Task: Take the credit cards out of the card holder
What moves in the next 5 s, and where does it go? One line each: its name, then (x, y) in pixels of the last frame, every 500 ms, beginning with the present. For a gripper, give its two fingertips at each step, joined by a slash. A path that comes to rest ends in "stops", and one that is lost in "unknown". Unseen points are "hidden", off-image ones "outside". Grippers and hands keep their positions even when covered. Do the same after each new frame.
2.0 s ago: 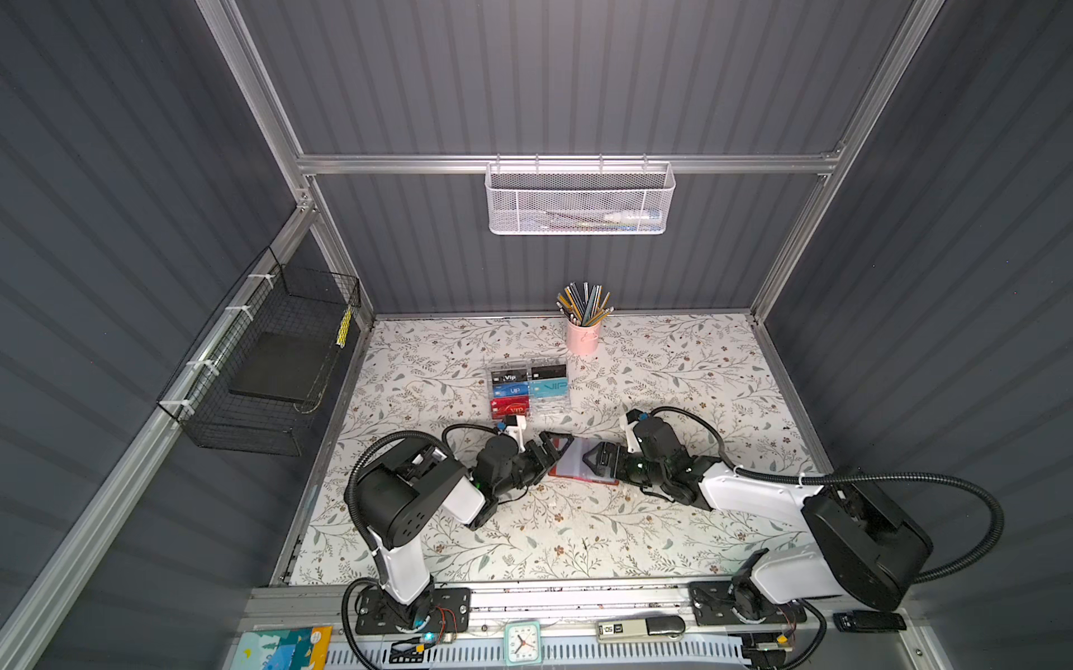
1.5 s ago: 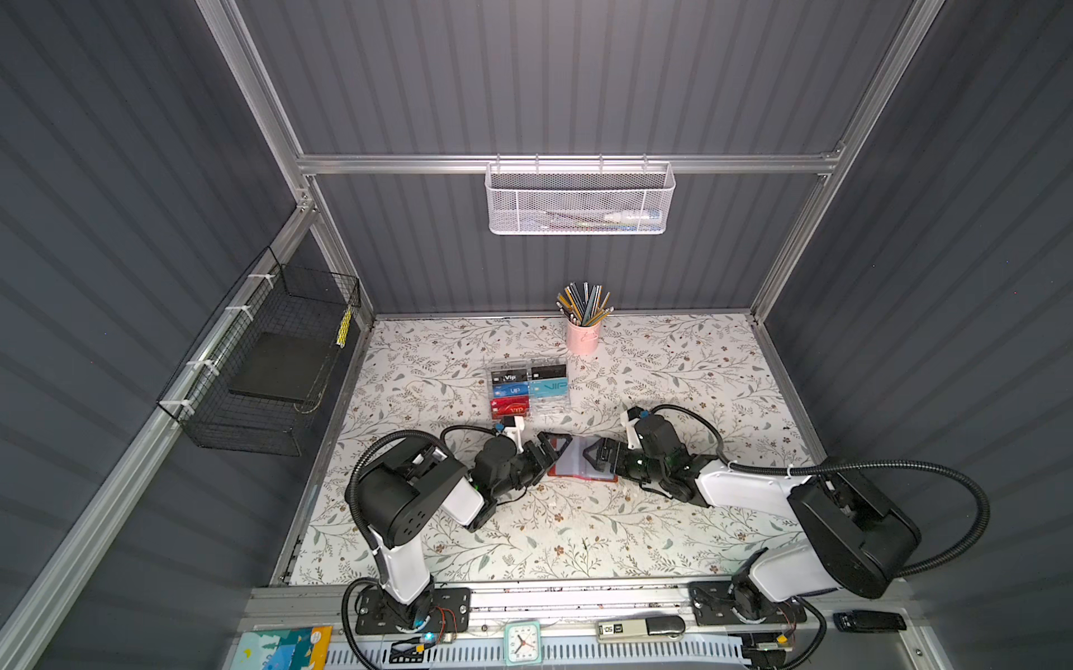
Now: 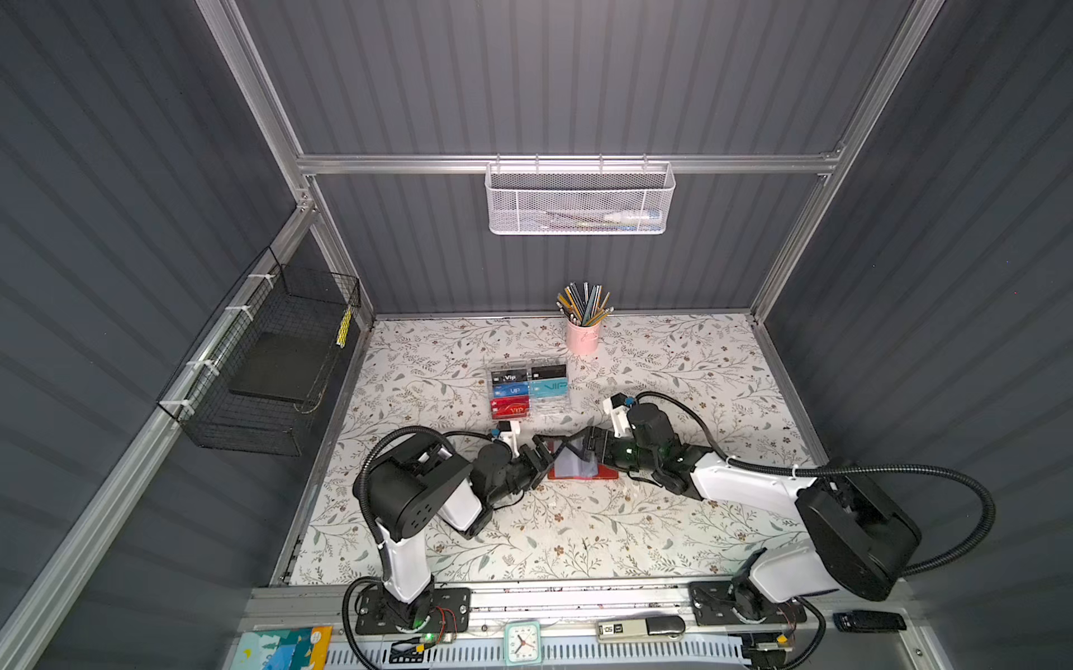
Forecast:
robot's left gripper: (554, 461)/(567, 441) (554, 461)/(567, 441) (553, 461)/(567, 441) (552, 461)/(567, 439) (552, 453)/(568, 431) (554, 453)/(570, 430) (556, 455)/(572, 431) (554, 457)/(572, 433) (558, 455)/(576, 431) (565, 454)/(582, 431) (571, 449)/(588, 426)
robot's right gripper: (566, 442)/(592, 450) (560, 443)/(586, 451) (568, 446)/(593, 455) (583, 439)/(608, 446) (579, 441)/(604, 450) (578, 445)/(601, 455) (580, 448)/(602, 459) (581, 449)/(602, 459) (581, 449)/(601, 459) (581, 448)/(600, 459) (592, 450)/(611, 463)

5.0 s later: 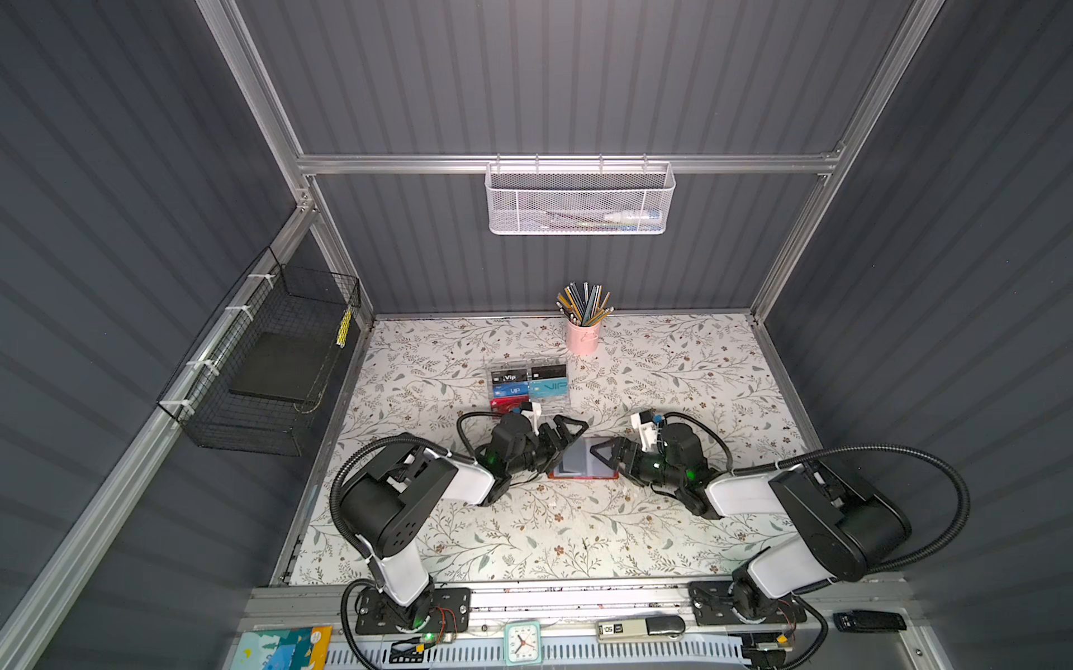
robot's left gripper: (571, 449)/(588, 426) (587, 447)/(605, 425) (584, 445)/(602, 423) (562, 439)/(578, 416) (562, 452)/(577, 429) (562, 453)/(576, 430) (562, 453)/(575, 431) (554, 456)/(569, 433) stops
robot's right gripper: (592, 450)/(611, 463) (619, 443)/(642, 456) (633, 447)/(658, 460) (603, 452)/(625, 460) (578, 455)/(594, 460) (571, 458)/(584, 463) (568, 456)/(579, 461) stops

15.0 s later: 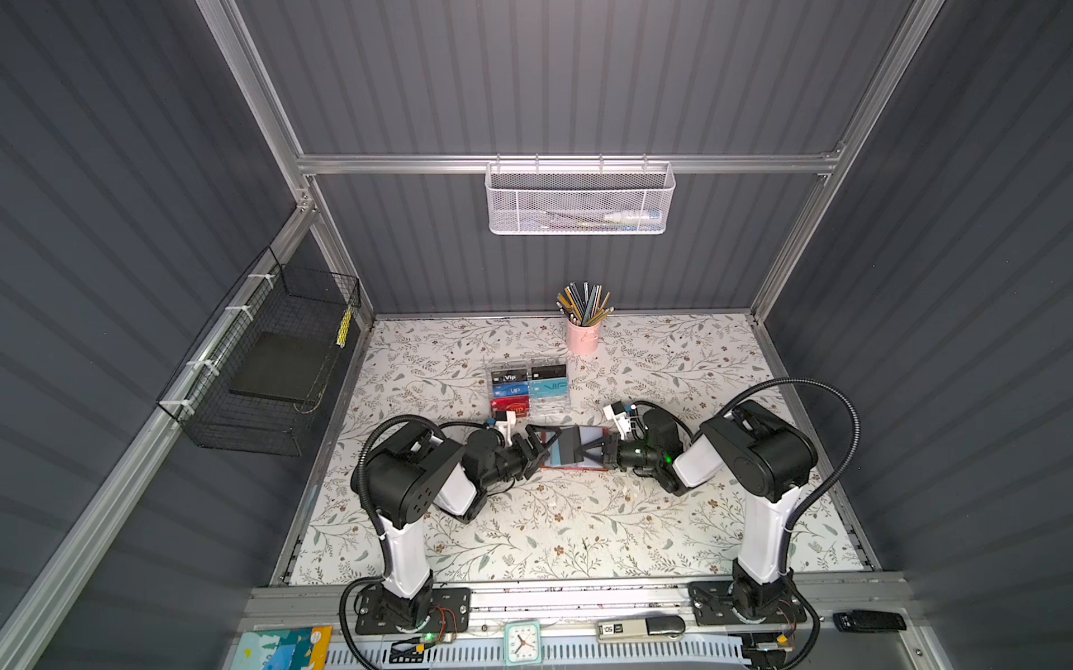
black credit card: (570, 446) (582, 442) (598, 425) (611, 403) (613, 397) (609, 394) (605, 395) (602, 395) (602, 394) (594, 395) (547, 387)
robot's left gripper: (549, 454)/(561, 433) (549, 456)/(561, 435) (551, 460)/(572, 439) (578, 443)/(600, 421) (578, 427)/(594, 403) (587, 434)/(602, 412) (597, 424)/(605, 410) (601, 415)/(603, 410) (600, 411)/(601, 411) (596, 411)/(597, 410) (544, 390)/(545, 389)
robot's right gripper: (579, 451)/(579, 452) (591, 447)/(592, 448) (608, 430)/(609, 431) (614, 411)/(615, 411) (617, 406)/(618, 407) (614, 402)/(614, 403) (610, 405)/(611, 406) (607, 405)/(607, 406) (606, 404)/(606, 405) (605, 404)/(610, 411) (612, 395)/(642, 404)

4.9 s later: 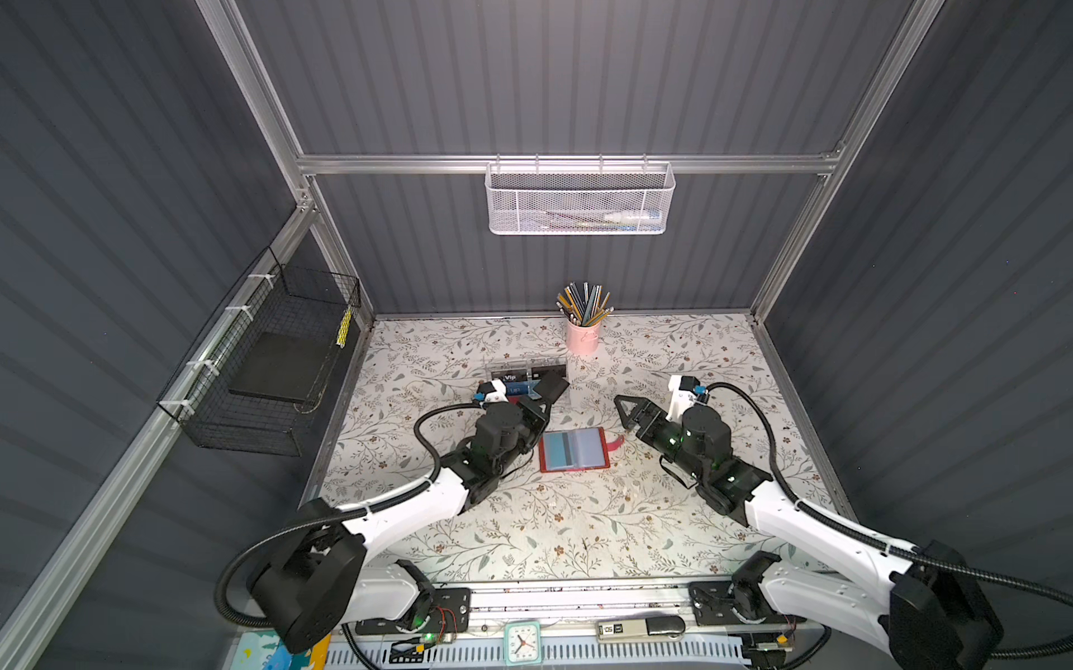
black credit card: (550, 387) (541, 388) (548, 384) (552, 382) (551, 381) (549, 379) (547, 377) (547, 355) (548, 340) (545, 367) hidden
robot's left gripper: (551, 400)/(551, 400) (534, 391)/(534, 390) (551, 385)/(551, 384) (556, 386)/(556, 385) (557, 387)/(557, 386) (553, 386)/(553, 384) (544, 387)/(545, 370) (496, 382)/(503, 340) (474, 416)/(497, 386) (469, 441)/(497, 417) (468, 447)/(497, 424)
robot's right gripper: (616, 397)/(637, 411) (595, 423)/(631, 406) (574, 420)/(601, 393) (558, 394)/(578, 369) (562, 384)/(572, 370) (564, 386)/(567, 382) (565, 388)/(566, 386) (566, 385)/(567, 384) (565, 356)/(566, 355) (554, 360)/(554, 358) (522, 380)/(522, 378)

